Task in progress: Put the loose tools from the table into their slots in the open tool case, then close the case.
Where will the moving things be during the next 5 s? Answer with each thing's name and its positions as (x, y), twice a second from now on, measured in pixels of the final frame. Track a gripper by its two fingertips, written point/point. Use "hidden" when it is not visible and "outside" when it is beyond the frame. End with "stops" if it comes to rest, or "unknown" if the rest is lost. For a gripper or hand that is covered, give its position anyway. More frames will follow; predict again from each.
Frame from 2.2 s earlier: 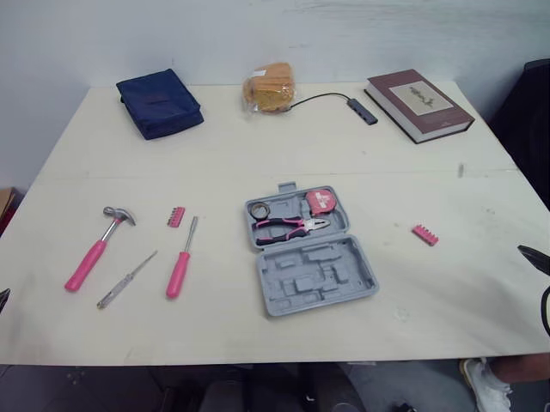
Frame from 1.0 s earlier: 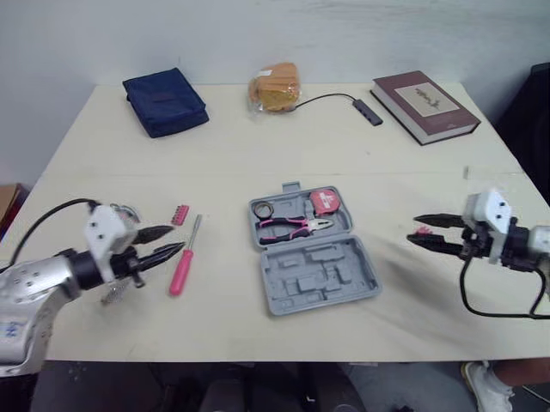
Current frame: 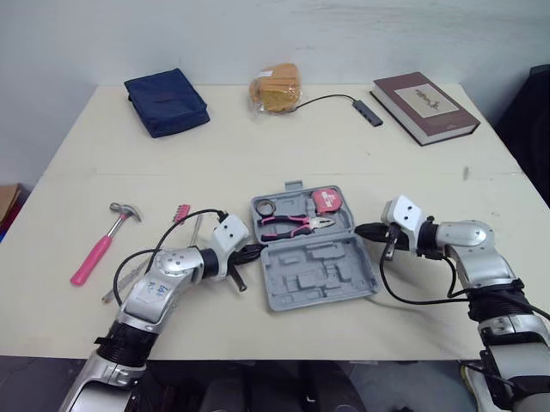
grey plastic tool case: (313, 248) (302, 255) (291, 261) stops
clear tester screwdriver: (125, 281) hidden hidden hidden (125, 281) (125, 281) (125, 281) (127, 280) (132, 278) (184, 227) (268, 264)
left gripper: (266, 245)/(266, 248) (255, 249)/(256, 251) (244, 252)/(245, 254) (141, 244)/(161, 262) (65, 238)/(99, 267) outside (31, 258)/(66, 282) (107, 270)/(130, 292) (135, 278)/(137, 282) (187, 226)/(189, 233) (262, 264)/(264, 268)
right gripper: (355, 228)/(354, 231) (346, 240)/(345, 243) (337, 253)/(337, 255) (428, 240)/(412, 262) (515, 237)/(490, 272) (532, 244)/(512, 276) (444, 211)/(423, 254) (355, 228)/(352, 286) (354, 229)/(350, 285) (374, 233)/(367, 285) (381, 238)/(373, 287)

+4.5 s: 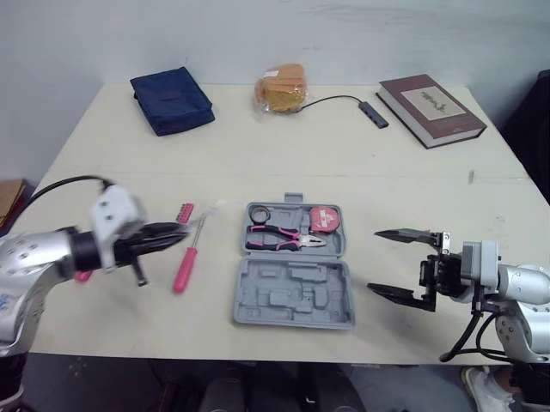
clear tester screwdriver: (184, 227) (268, 264) (278, 267) (277, 263) (275, 260) stops
left gripper: (187, 226)/(189, 233) (262, 264)/(264, 268) (271, 267)/(272, 271) (274, 262)/(275, 267) (273, 261)/(273, 269) (274, 255)/(273, 266) (288, 234)/(288, 240) (285, 244)/(285, 248) (282, 252)/(282, 257) stops
right gripper: (374, 233)/(367, 285) (381, 238)/(373, 287) (382, 243)/(373, 293) (381, 244)/(372, 294) (380, 243)/(371, 293) (380, 243)/(370, 293) (379, 245)/(370, 294) (371, 234)/(360, 283) (370, 229)/(357, 278) (371, 230)/(359, 279) (376, 230)/(364, 279)

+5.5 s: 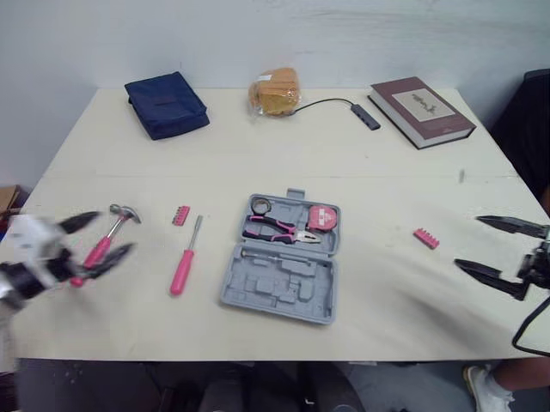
pink-handled hammer: (101, 245) (101, 245) (101, 245) (101, 245) (101, 245) (103, 245) (155, 235) (250, 242) (286, 274) stops
left gripper: (101, 213)/(134, 245) outside (26, 240)/(44, 259) (71, 240)/(107, 256) (85, 241)/(116, 252) (96, 243)/(118, 250) (149, 233)/(157, 244) (243, 236)/(244, 252) (277, 265)/(275, 279) (282, 261)/(281, 273) (286, 255)/(285, 263)
right gripper: (476, 218)/(455, 261) (532, 226)/(500, 260) (486, 218)/(459, 255) (417, 210)/(398, 257) (382, 219)/(369, 272) (362, 224)/(352, 279) (367, 224)/(359, 278) (379, 237)/(374, 290) (390, 264)/(387, 315) (395, 273)/(390, 325) (389, 263)/(383, 315)

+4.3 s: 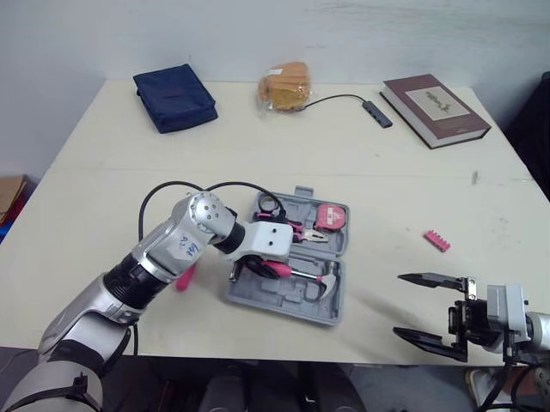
left gripper: (280, 264)/(279, 277) (284, 257)/(284, 267) (289, 251)/(288, 256) (290, 263)/(289, 266) (290, 269)/(289, 273) (290, 273)/(290, 276) (280, 260)/(279, 271) (252, 237)/(255, 257) (224, 235)/(236, 250) (195, 232)/(217, 244) (166, 230)/(199, 238)
right gripper: (397, 276)/(393, 329) (391, 267)/(386, 319) (385, 258)/(379, 309) (379, 248)/(370, 299) (377, 246)/(367, 296) (376, 246)/(365, 295) (392, 241)/(379, 289) (415, 231)/(401, 277) (412, 226)/(397, 272) (408, 221)/(393, 267) (404, 217)/(389, 262)

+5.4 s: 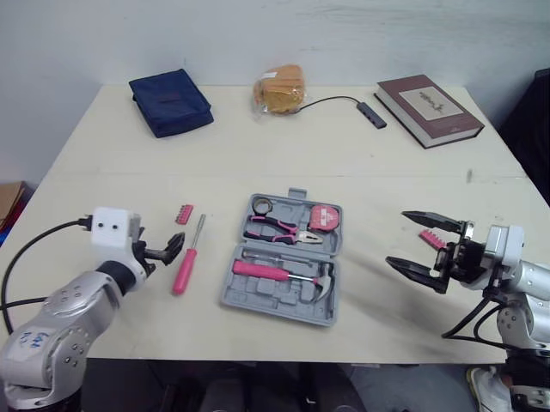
pink bit holder: (181, 215) (181, 215) (181, 215) (186, 213) (181, 214) (185, 213) (190, 211) (191, 210) (190, 213) (215, 210) (232, 267)
pink-handled screwdriver: (186, 259) (186, 259) (188, 257) (192, 256) (191, 257) (192, 255) stops
left gripper: (143, 228)/(184, 233) (162, 220)/(194, 223) (175, 215)/(205, 216) (168, 207)/(198, 206) (147, 219)/(180, 222) (167, 212)/(198, 219) (176, 209)/(204, 221) (180, 206)/(205, 220) (187, 211)/(196, 217) (211, 205)/(216, 221) (232, 260)/(231, 276)
right gripper: (401, 213)/(386, 258) (394, 209)/(376, 255) (388, 203)/(368, 250) (387, 201)/(368, 247) (387, 205)/(368, 251) (388, 206)/(368, 252) (388, 205)/(368, 250) (389, 204)/(369, 250) (389, 206)/(369, 251) (386, 212)/(368, 258) (371, 229)/(360, 280)

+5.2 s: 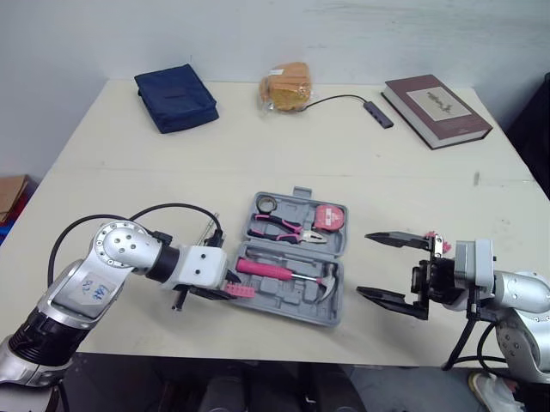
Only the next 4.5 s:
pink bit holder: (239, 290) (244, 285) (249, 281) (250, 278) (249, 277) (250, 277) (251, 278) (250, 279) (248, 280) (246, 280)
left gripper: (241, 282)/(237, 298) (245, 278)/(242, 293) (249, 275)/(247, 289) (250, 267)/(249, 277) (251, 256)/(251, 262) (248, 268)/(248, 272) (249, 273)/(249, 277) (218, 265)/(225, 272) (163, 249)/(183, 263) (109, 234)/(141, 253)
right gripper: (364, 235)/(357, 288) (366, 241)/(358, 294) (368, 247)/(360, 300) (369, 250)/(360, 302) (369, 250)/(359, 301) (370, 237)/(356, 286) (367, 231)/(352, 278) (400, 237)/(378, 277) (457, 250)/(425, 277) (514, 263)/(473, 278)

